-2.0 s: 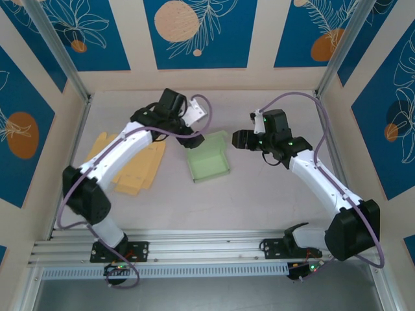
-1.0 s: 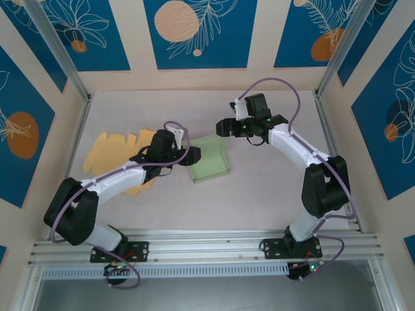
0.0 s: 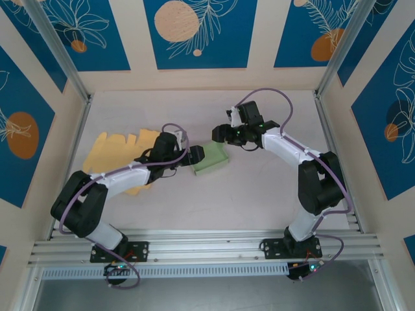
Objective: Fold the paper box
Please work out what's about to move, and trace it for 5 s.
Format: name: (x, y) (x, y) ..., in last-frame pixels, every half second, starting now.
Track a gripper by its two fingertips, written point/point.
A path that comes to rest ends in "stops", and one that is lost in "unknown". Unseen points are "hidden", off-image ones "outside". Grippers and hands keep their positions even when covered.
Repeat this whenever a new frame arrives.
green paper box: (209, 158) (207, 155) (209, 155) (209, 155) (208, 156) (207, 154) (206, 151) (211, 154) (218, 164) (220, 170) (220, 170)
robot's left gripper: (190, 155)/(204, 153) (190, 162)/(204, 160) (182, 168)/(198, 166) (179, 153)/(194, 154) (183, 155)/(189, 155) (187, 152)/(190, 152) (185, 152)/(188, 151) (178, 141)/(191, 142) (207, 161)/(212, 186) (205, 169)/(207, 182) (205, 169)/(207, 179)
robot's right gripper: (212, 137)/(223, 139) (217, 146)/(227, 148) (221, 155)/(231, 156) (220, 155)/(232, 157) (221, 159)/(234, 160) (217, 152)/(228, 157) (214, 150)/(220, 155) (221, 150)/(226, 155) (228, 164)/(233, 171) (228, 166)/(233, 175) (239, 158)/(247, 171)

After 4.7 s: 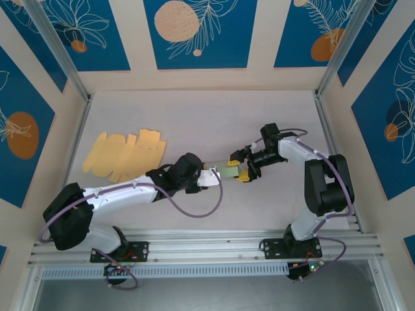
robot's left gripper: (205, 169)/(207, 180) (206, 168)/(207, 177) (203, 169)/(205, 177) (203, 169)/(205, 177) (204, 169)/(206, 177) (203, 167)/(206, 178) (203, 167)/(205, 174) (203, 166)/(206, 173) (200, 162)/(206, 174) (192, 151)/(203, 164) (188, 160)/(195, 166)
robot's right gripper: (227, 166)/(235, 177) (249, 153)/(256, 162) (243, 162)/(253, 163) (235, 157)/(241, 157) (234, 159)/(237, 158) (236, 159)/(236, 159) (236, 157)/(236, 157) (236, 157)/(237, 157) (237, 161)/(237, 161) stops

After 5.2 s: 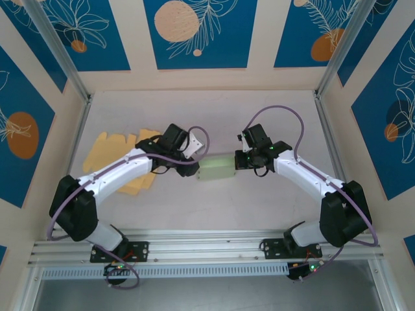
robot's left gripper: (189, 162)/(195, 168) (194, 160)/(196, 161) (198, 158)/(198, 158) (198, 161)/(198, 161) (196, 161)/(197, 162) (197, 158)/(197, 158) (199, 157)/(199, 157) (201, 155)/(201, 155) (200, 160)/(200, 160) (196, 163)/(201, 164) (187, 154)/(199, 157)

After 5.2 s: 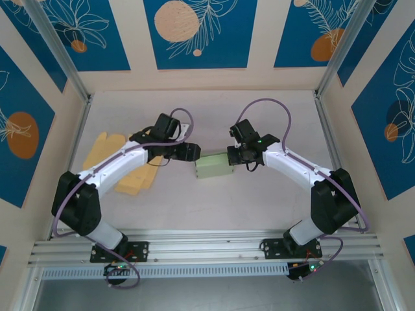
green paper box: (214, 165) (214, 165) (214, 165) (215, 165) (216, 166) (213, 167) (212, 167) (215, 175) (221, 206) stops
robot's left gripper: (186, 153)/(199, 154) (190, 155)/(201, 153) (195, 157)/(201, 156) (198, 157)/(201, 156) (198, 157)/(201, 156) (194, 161)/(204, 158) (191, 162)/(204, 158) (195, 165)/(205, 162) (191, 181)/(201, 179) (193, 171)/(206, 170) (189, 187)/(203, 188)
robot's right gripper: (233, 157)/(234, 157) (233, 157)/(234, 156) (232, 157)/(234, 156) (232, 161)/(242, 159) (232, 161)/(241, 160) (229, 161)/(237, 160) (227, 159)/(235, 159) (229, 159)/(237, 159) (230, 162)/(242, 162) (230, 191)/(246, 192) (238, 210)/(254, 212)

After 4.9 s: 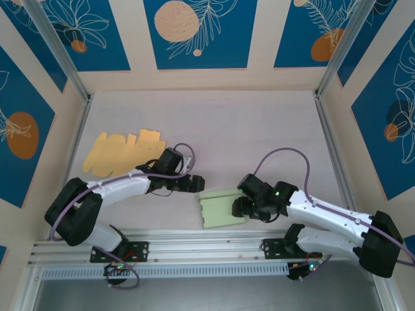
green paper box: (222, 209) (221, 205) (221, 200) (220, 194) (218, 189) (219, 187) (217, 182) (210, 165) (205, 163) (201, 166) (200, 169)
robot's left gripper: (190, 186)/(204, 187) (195, 197)/(209, 198) (202, 189)/(206, 189) (201, 169)/(204, 169) (194, 167)/(205, 169) (194, 178)/(204, 179) (195, 177)/(205, 178) (192, 158)/(202, 161) (185, 159)/(196, 164) (183, 160)/(198, 169) (150, 145)/(171, 158)
robot's right gripper: (237, 212)/(254, 213) (236, 203)/(250, 206) (232, 198)/(246, 201) (233, 180)/(246, 185) (239, 175)/(252, 181) (240, 173)/(248, 177) (238, 174)/(238, 174) (231, 149)/(232, 148) (224, 151)/(224, 151) (222, 152)/(222, 152) (220, 153)/(220, 152)

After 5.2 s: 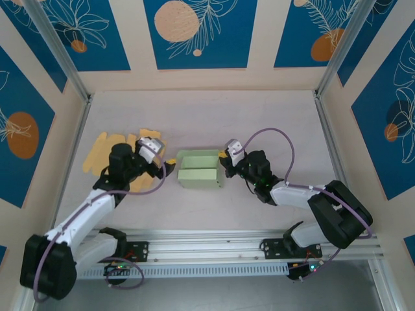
green paper box: (200, 169) (199, 169) (200, 171) (201, 172) (200, 173) (202, 172) (203, 169) (203, 163) (200, 156) (200, 152) (200, 152)
robot's left gripper: (156, 143)/(174, 159) (178, 136)/(186, 152) (188, 147)/(191, 162) (192, 155)/(192, 155) (190, 155)/(190, 155) (192, 154)/(192, 155) (197, 158)/(197, 159) (202, 171)/(202, 172) (199, 169)/(200, 172) (185, 153)/(191, 163) (170, 154)/(176, 164)
robot's right gripper: (220, 153)/(220, 153) (219, 153)/(219, 153) (218, 153)/(219, 152) (219, 154)/(221, 152) (223, 151)/(233, 147) (222, 181)/(237, 179) (213, 179)/(229, 177) (214, 173)/(230, 173) (232, 160)/(248, 161) (233, 164)/(245, 162) (218, 169)/(231, 162)

